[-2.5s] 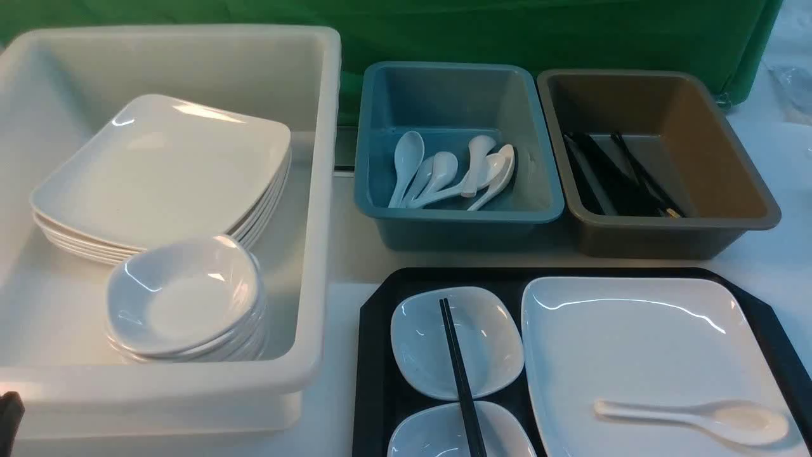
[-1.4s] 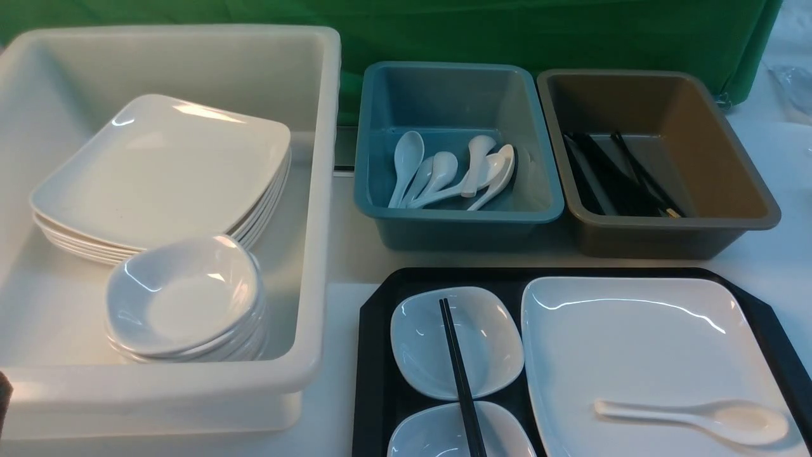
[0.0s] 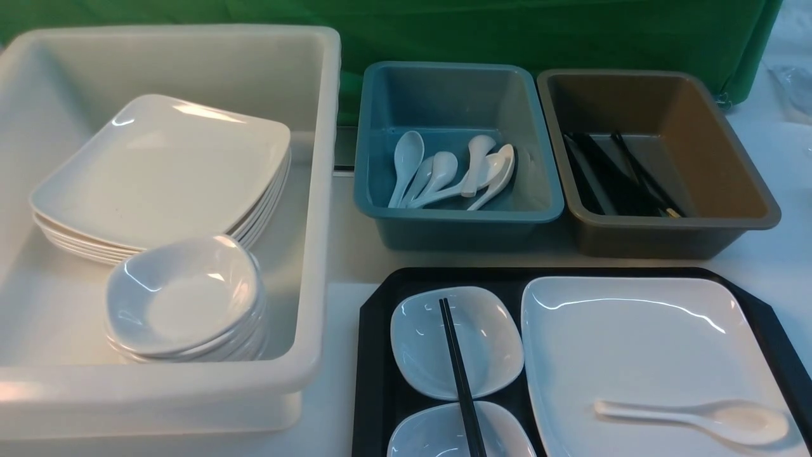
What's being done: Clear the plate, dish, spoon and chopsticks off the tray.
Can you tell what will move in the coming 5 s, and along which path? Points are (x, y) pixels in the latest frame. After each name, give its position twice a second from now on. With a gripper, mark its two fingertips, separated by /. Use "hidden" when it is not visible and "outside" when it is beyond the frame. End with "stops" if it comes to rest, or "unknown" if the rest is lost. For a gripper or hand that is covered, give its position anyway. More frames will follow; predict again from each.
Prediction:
black chopsticks: (464, 390) (464, 390) (464, 390) (464, 390) (464, 390) (434, 397) (507, 288) (646, 93) (633, 152) (615, 179) (609, 178)
robot's left gripper: outside (11, 325)/(17, 326) (15, 321)/(20, 321) (14, 309)/(20, 309) (22, 325)/(27, 325) (22, 324)/(28, 324) stops
robot's right gripper: outside (667, 365)/(679, 349) (517, 405)/(561, 372) outside/(505, 439) outside outside (508, 333)/(521, 326) (646, 104)/(658, 103) (625, 169)/(636, 168) (638, 208)/(663, 206) (668, 267)/(674, 263)

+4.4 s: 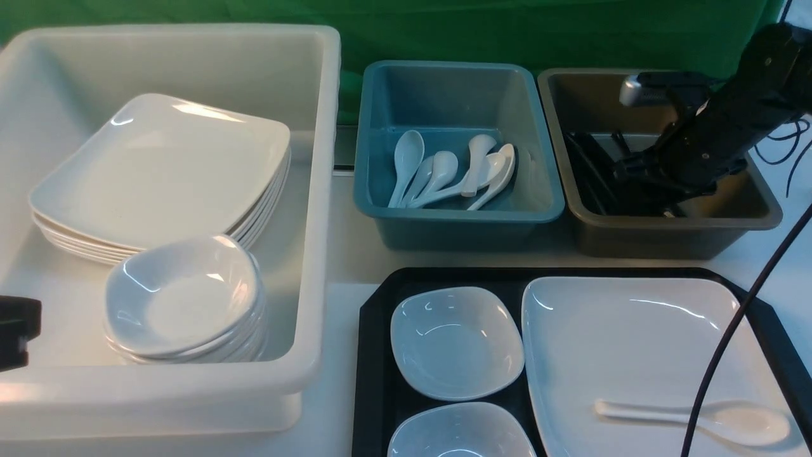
white soup spoon: (698, 419) (698, 419) (698, 419) (691, 430) (664, 338) (600, 186) (524, 120) (500, 153) (496, 174) (495, 183) (495, 183)
robot's left gripper: (26, 318)/(31, 318) (26, 319)/(31, 319) (28, 318)/(33, 318) (28, 316)/(33, 316) (28, 316)/(33, 316) (27, 312)/(33, 312) (27, 310)/(32, 311) (20, 316)/(25, 317) (105, 210)/(106, 210) (326, 318)/(327, 318) (471, 415)/(473, 418)
robot's right gripper: (623, 205)/(654, 202) (692, 209)/(696, 208) (634, 424)/(656, 374) (626, 432)/(641, 392) (623, 367)/(626, 360) (568, 69)/(576, 65) (512, 68)/(518, 66) (493, 93)/(533, 85) (719, 101)/(722, 99) outside outside

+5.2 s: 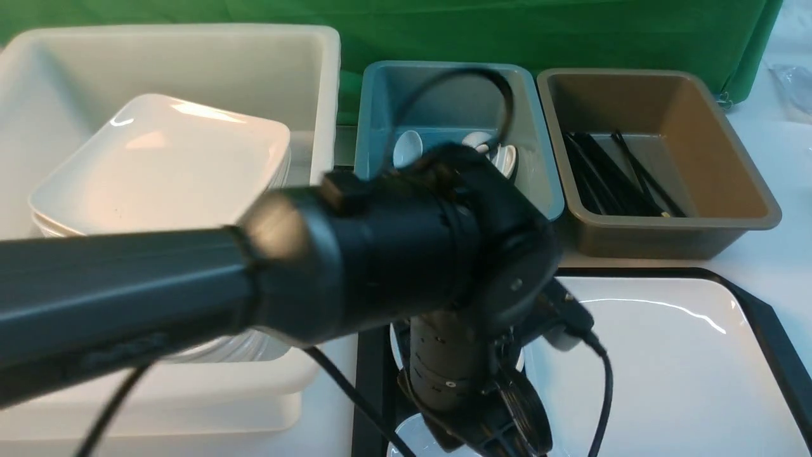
small white dish: (462, 449) (462, 449) (462, 449) (463, 443) (467, 427) (471, 411) (385, 323) (194, 232) (179, 275) (176, 291) (176, 291)
robot's left gripper: (452, 422)/(461, 436) (428, 387)/(469, 437) (410, 416)/outside (416, 445)/outside (421, 450)/outside (450, 361)/(452, 363) (331, 192)/(333, 193) (129, 227)/(131, 226) (104, 283)/(111, 281) (48, 208)/(113, 192) (389, 246)/(390, 246)

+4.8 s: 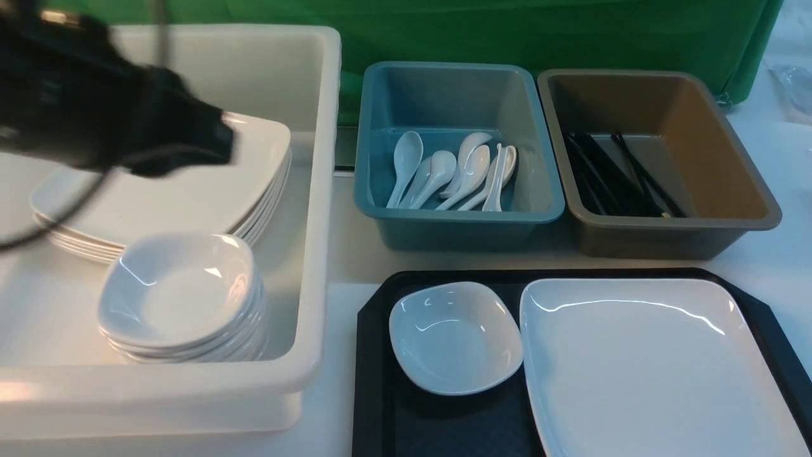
small white dish: (455, 338) (455, 338) (455, 338) (450, 320) (429, 308) (434, 180) (210, 231) (169, 267) (176, 279) (170, 284) (170, 284)
robot's left gripper: (224, 147)/(234, 149) (464, 353)/(472, 362) (452, 350)/(477, 407) (455, 366)/(463, 384) (464, 348)/(465, 350) (464, 202)/(465, 204) (209, 221)/(211, 222) (221, 271)/(224, 273) (189, 206)/(248, 237) (297, 223)/(346, 240) (563, 384)/(570, 387)

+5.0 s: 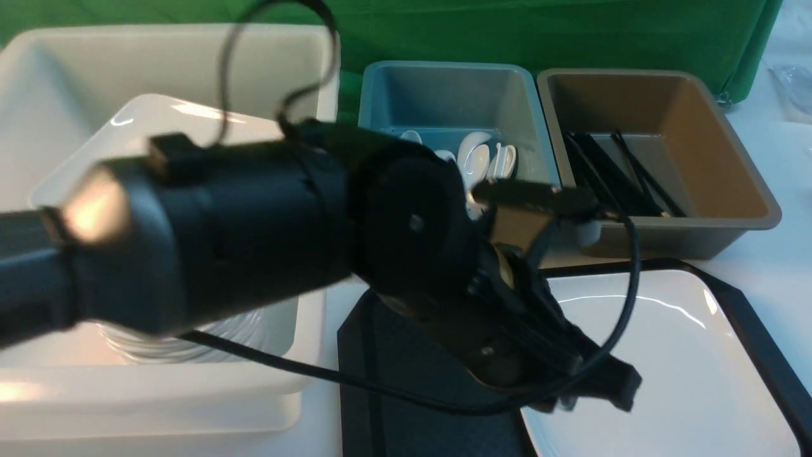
large white square plate: (644, 377) (644, 377) (644, 377) (644, 377) (633, 367) (614, 350) (575, 309) (527, 257) (495, 210) (363, 78) (146, 25)
robot's left gripper: (563, 384)/(570, 387) (529, 384)/(585, 401) (495, 294)/(544, 303) (505, 310)/(550, 319) (524, 313)/(542, 317) (527, 289)/(535, 291) (519, 198)/(520, 198) (468, 112)/(470, 112) (458, 85)/(460, 85) outside outside

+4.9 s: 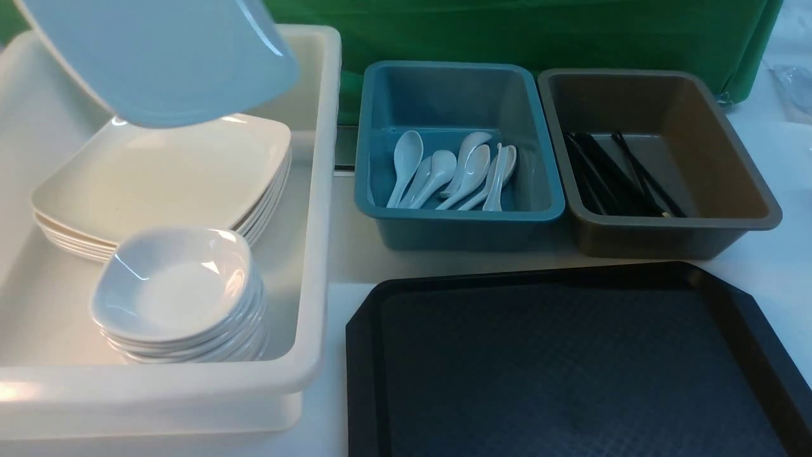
large white square plate: (150, 13) (133, 73) (122, 131) (134, 147) (141, 161) (162, 169) stops
robot's left gripper: outside outside outside (7, 145)/(9, 144) outside/(18, 169) outside/(33, 170) (109, 63)/(110, 63) (214, 55)/(214, 56) (135, 320)/(135, 320) (52, 299)/(54, 299) (52, 300)/(54, 301)

